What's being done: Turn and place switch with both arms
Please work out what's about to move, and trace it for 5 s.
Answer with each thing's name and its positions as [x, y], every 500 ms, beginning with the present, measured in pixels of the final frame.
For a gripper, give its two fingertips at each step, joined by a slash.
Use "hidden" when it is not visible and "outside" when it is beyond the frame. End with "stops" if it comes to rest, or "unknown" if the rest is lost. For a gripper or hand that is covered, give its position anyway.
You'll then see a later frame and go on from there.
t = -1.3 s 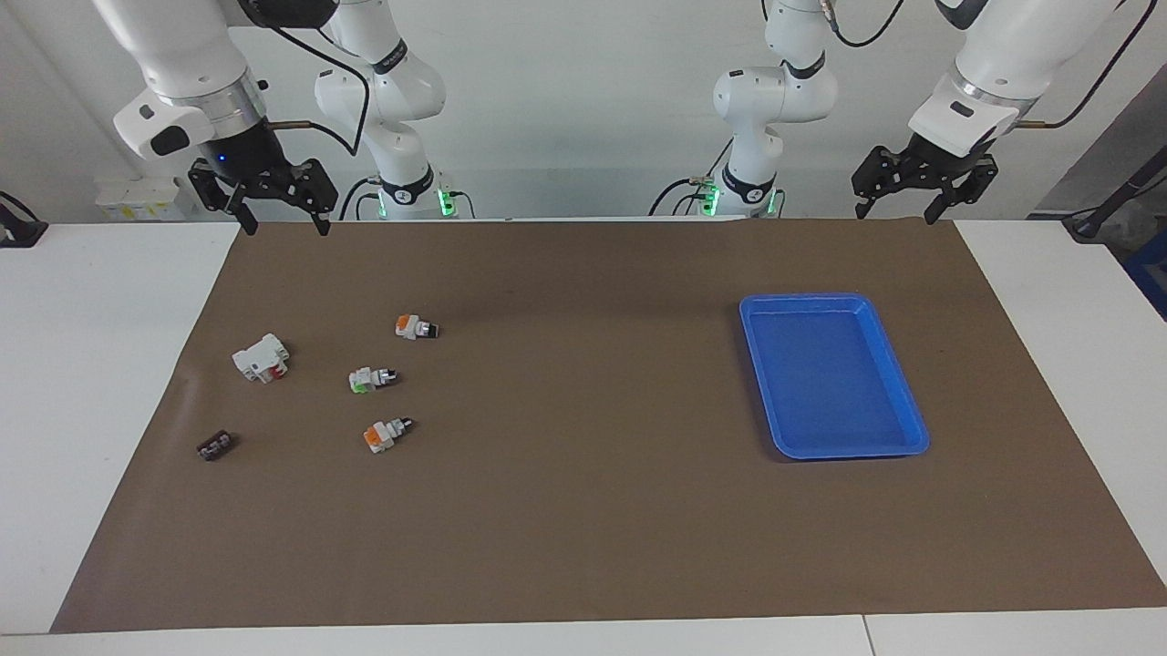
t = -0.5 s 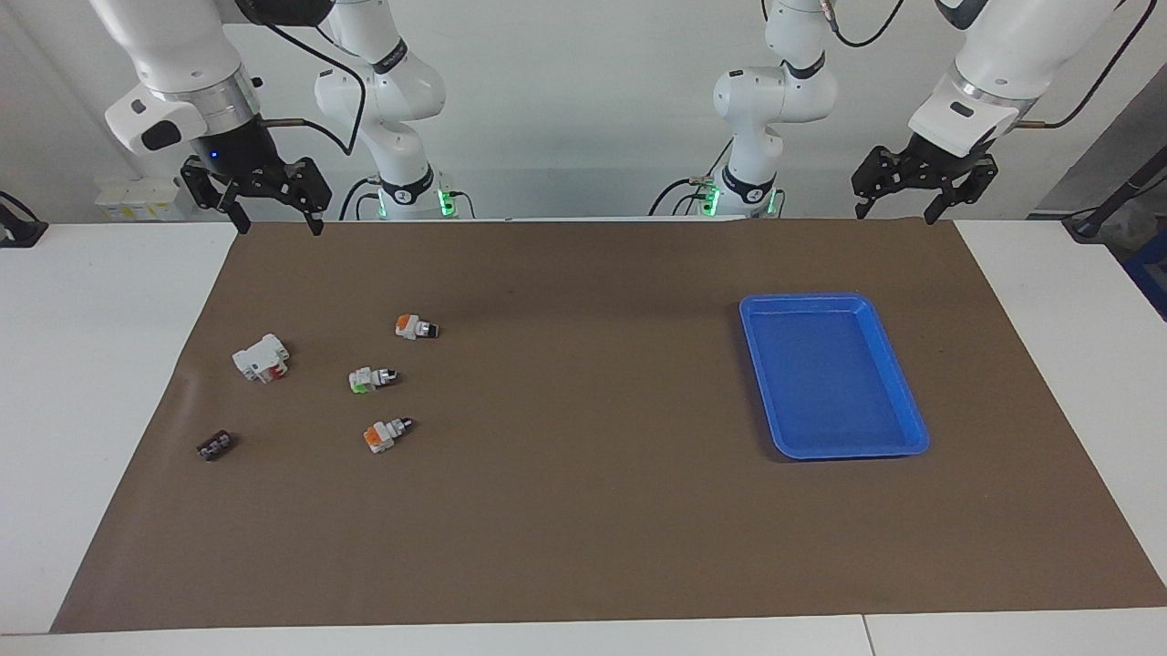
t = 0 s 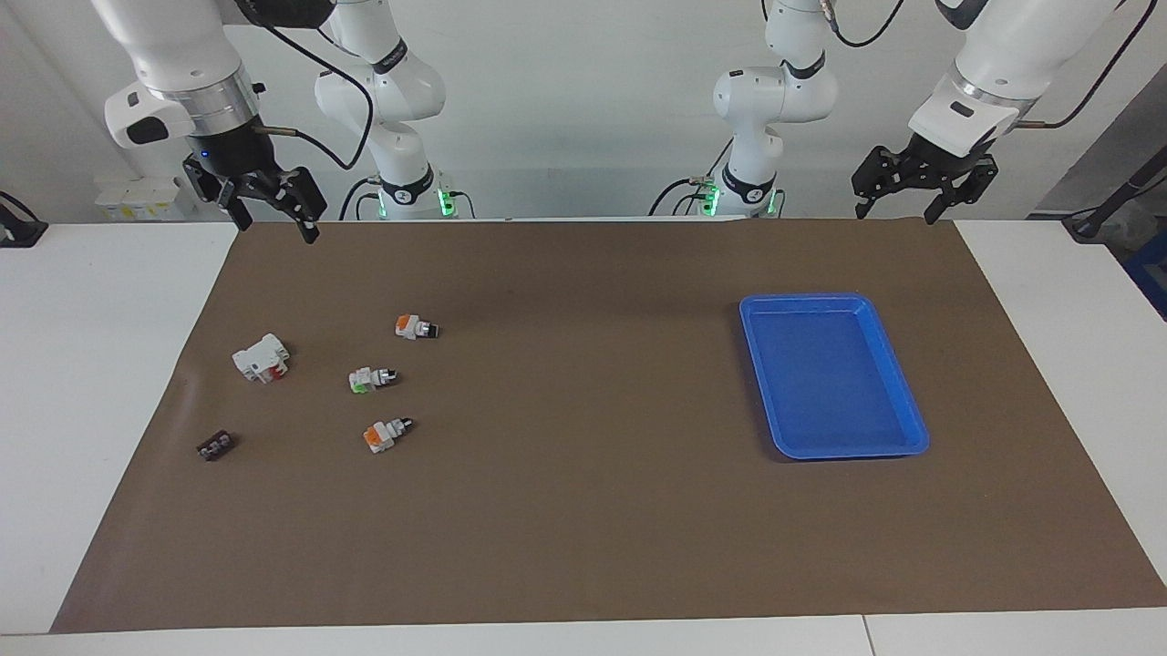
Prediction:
orange and white selector switch: [416, 328] [416, 328] [416, 328] [416, 328] [416, 328] [416, 328] [414, 326] [419, 321] [453, 297] [513, 249] [584, 231]
robot's left gripper: [863, 214]/[928, 218] [863, 214]/[928, 217] [863, 214]/[928, 217] [863, 214]/[928, 217] [863, 214]/[928, 217] [863, 214]/[928, 217] [863, 214]/[928, 217] [863, 214]/[928, 217] [857, 213]/[921, 218] [802, 205]/[856, 216] [733, 200]/[773, 204]
robot's right gripper: [247, 228]/[311, 238] [275, 226]/[324, 252] [332, 271]/[360, 306] [387, 280]/[389, 322] [406, 298]/[398, 339] [418, 308]/[413, 345] [416, 317]/[411, 345] [410, 319]/[409, 337] [463, 289]/[463, 309] [530, 235]/[531, 256] [627, 237]/[630, 256]

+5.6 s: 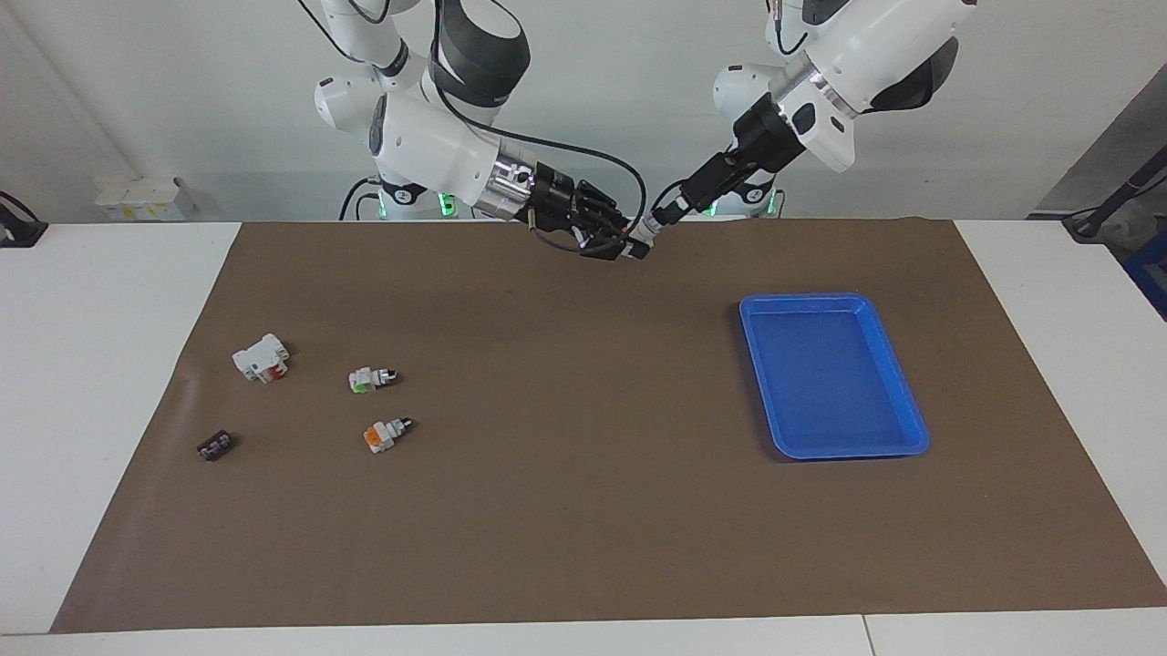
robot's left gripper: [670, 218]/[696, 207] [657, 217]/[672, 209] [650, 214]/[658, 209] [654, 214]/[657, 212] [654, 215]/[657, 215] [657, 215]/[661, 217] [660, 219]/[665, 224] stops

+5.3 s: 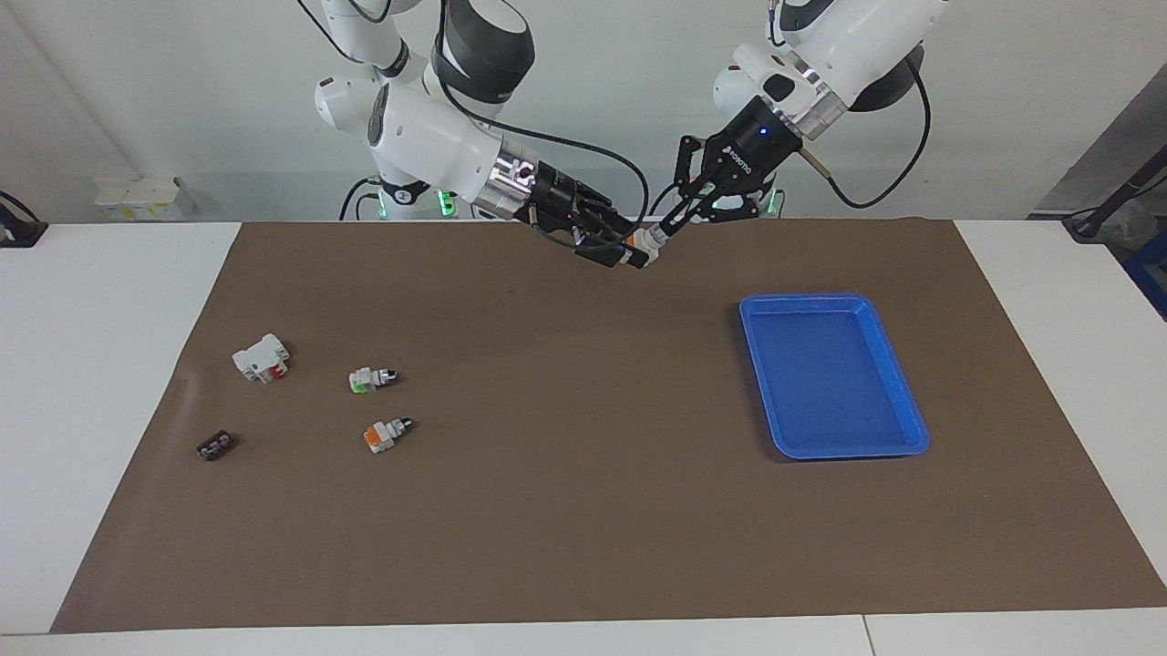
orange and white selector switch: [649, 241] [707, 277] [783, 311] [804, 320] [798, 337] [789, 339] stops
robot's left gripper: [677, 227]/[682, 233] [731, 270]/[737, 275] [799, 286]/[805, 289] [818, 299]/[824, 301] [805, 322]/[810, 324] [792, 318]/[812, 327] [789, 306]/[839, 325] [806, 275]/[863, 284] [849, 244]/[914, 251] [859, 230]/[925, 237] [870, 223]/[935, 226]
robot's right gripper: [630, 228]/[641, 260] [574, 240]/[597, 256] [421, 298]/[474, 298] [260, 259]/[327, 264] [237, 238]/[302, 245] [247, 236]/[313, 242] stops

